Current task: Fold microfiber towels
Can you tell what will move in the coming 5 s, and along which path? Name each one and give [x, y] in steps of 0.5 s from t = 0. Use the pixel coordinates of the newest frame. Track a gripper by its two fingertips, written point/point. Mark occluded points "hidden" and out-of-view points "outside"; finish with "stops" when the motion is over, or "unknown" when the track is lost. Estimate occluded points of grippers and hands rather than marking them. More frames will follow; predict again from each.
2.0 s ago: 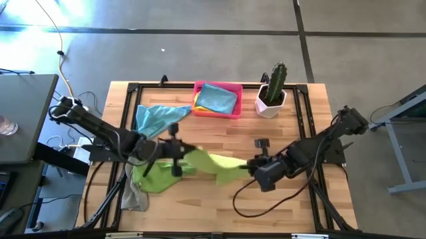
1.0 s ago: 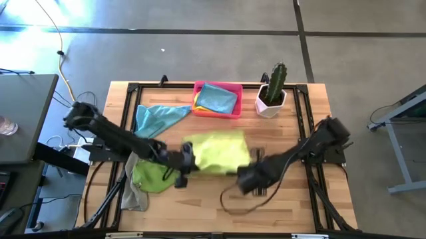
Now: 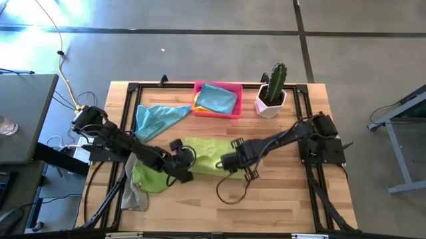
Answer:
yellow-green microfiber towel: [214, 157] [213, 156] [213, 154] [213, 154] [213, 154] [213, 154] [213, 154] [213, 154] [217, 154] [225, 155] [232, 155]
robot's left gripper: [194, 158]/[194, 158] [195, 147]/[195, 147] [195, 143]/[195, 143] [195, 142]/[195, 143] [190, 138]/[192, 145] [183, 138]/[186, 145] [186, 136]/[188, 144] [196, 147]/[195, 155] [199, 153]/[198, 161] [214, 160]/[215, 168] [219, 152]/[219, 160]
robot's right gripper: [241, 161]/[241, 161] [240, 149]/[240, 149] [239, 146]/[239, 146] [241, 147]/[241, 141] [236, 154]/[237, 147] [232, 157]/[234, 150] [241, 159]/[245, 154] [228, 149]/[233, 146] [231, 151]/[236, 148] [250, 153]/[255, 148] [246, 161]/[251, 157]

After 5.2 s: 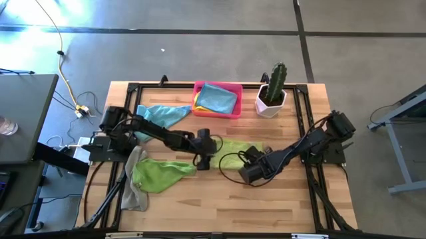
robot's left gripper: [214, 147]/[214, 155] [207, 143]/[208, 151] [202, 143]/[202, 151] [204, 146]/[203, 154] [204, 154]/[203, 162] [204, 157]/[204, 165] [205, 164]/[205, 173] [205, 165]/[204, 173] [205, 165]/[205, 173] [206, 163]/[206, 171] [196, 154]/[197, 162]
robot's right gripper: [246, 163]/[252, 159] [250, 165]/[255, 161] [251, 165]/[256, 161] [251, 165]/[256, 161] [255, 159]/[261, 155] [264, 160]/[270, 157] [254, 161]/[260, 158] [256, 159]/[263, 156] [254, 159]/[259, 156] [256, 158]/[257, 158] [259, 158]/[259, 158]

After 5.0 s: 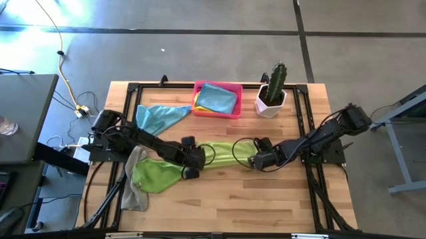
yellow-green microfiber towel: [226, 155] [228, 161] [228, 162] [233, 163] [235, 163] [233, 163] [230, 163] stops
robot's left gripper: [196, 154]/[197, 162] [205, 162]/[205, 170] [201, 153]/[201, 161] [196, 151]/[196, 159] [195, 151]/[197, 159] [189, 154]/[189, 162] [189, 156]/[189, 162] [187, 155]/[187, 161] [187, 157]/[186, 164] [182, 171]/[180, 178] [178, 173]/[176, 180]
robot's right gripper: [259, 158]/[259, 158] [262, 159]/[262, 159] [266, 161]/[266, 161] [266, 161]/[266, 161] [244, 165]/[244, 165] [227, 161]/[227, 161] [219, 164]/[220, 164] [218, 170]/[222, 165] [220, 176]/[223, 169] [221, 178]/[223, 171] [226, 179]/[227, 172]

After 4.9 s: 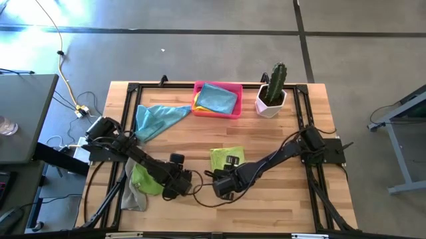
yellow-green microfiber towel: [228, 163] [228, 163] [227, 163] [228, 161] [226, 147] [230, 116] [238, 89] [234, 88] [227, 93] [220, 98] [219, 99]
robot's left gripper: [178, 173]/[177, 179] [178, 173]/[176, 180] [178, 172]/[176, 179] [174, 171]/[172, 177] [167, 171]/[165, 178] [168, 166]/[166, 173] [169, 161]/[167, 167] [169, 160]/[167, 166] [170, 160]/[168, 166] [170, 160]/[168, 166] [176, 161]/[174, 167]
robot's right gripper: [222, 180]/[223, 173] [218, 180]/[220, 173] [217, 179]/[219, 173] [218, 173]/[219, 173] [218, 149]/[218, 149] [226, 109]/[226, 109] [236, 76]/[236, 76] [227, 85]/[227, 85] [212, 101]/[212, 101] [205, 112]/[208, 107] [203, 132]/[206, 125]

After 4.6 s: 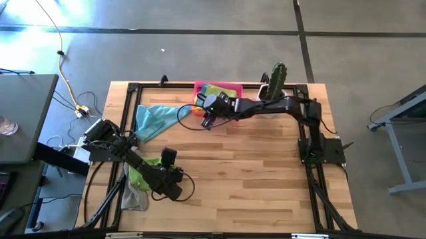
green microfiber towel: [151, 173] [153, 173] [155, 173] [159, 174] [168, 180] [184, 183] [194, 186] [200, 189] [204, 191] [207, 191] [210, 179]
robot's left gripper: [170, 160]/[169, 166] [176, 163]/[174, 169] [174, 168]/[172, 175] [181, 167]/[181, 172] [195, 180]/[195, 180] [204, 190]/[204, 190] [211, 193]/[211, 193] [212, 199]/[212, 199] [212, 200]/[212, 200] [209, 182]/[209, 182] [202, 165]/[202, 165]
robot's right gripper: [204, 112]/[207, 107] [205, 140]/[208, 134] [222, 168]/[225, 161] [221, 173]/[224, 166] [220, 172]/[223, 165] [224, 187]/[227, 179] [224, 180]/[227, 172] [223, 179]/[226, 171] [220, 185]/[223, 177] [223, 193]/[224, 185] [217, 182]/[221, 174]

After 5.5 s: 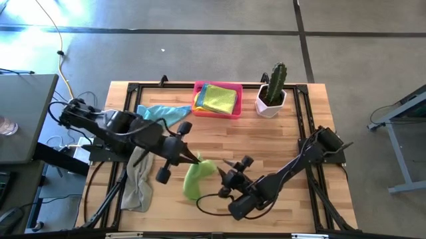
green microfiber towel: [198, 177] [202, 186] [205, 186] [208, 186] [209, 184] [209, 185] [210, 185] [210, 185] [210, 185] [212, 181] [214, 177]
robot's left gripper: [200, 163]/[200, 163] [211, 179]/[211, 179] [225, 180]/[225, 180] [223, 176]/[223, 176] [222, 168]/[222, 168] [203, 180]/[203, 180] [216, 185]/[216, 185] [225, 171]/[225, 171] [226, 167]/[226, 167] [225, 154]/[225, 154] [221, 148]/[221, 148]
robot's right gripper: [218, 167]/[223, 160] [226, 193]/[229, 186] [229, 195]/[233, 187] [223, 184]/[229, 177] [222, 187]/[228, 181] [216, 188]/[219, 180] [231, 178]/[234, 171] [226, 182]/[229, 174] [225, 186]/[229, 180] [221, 206]/[225, 199] [226, 194]/[231, 189]

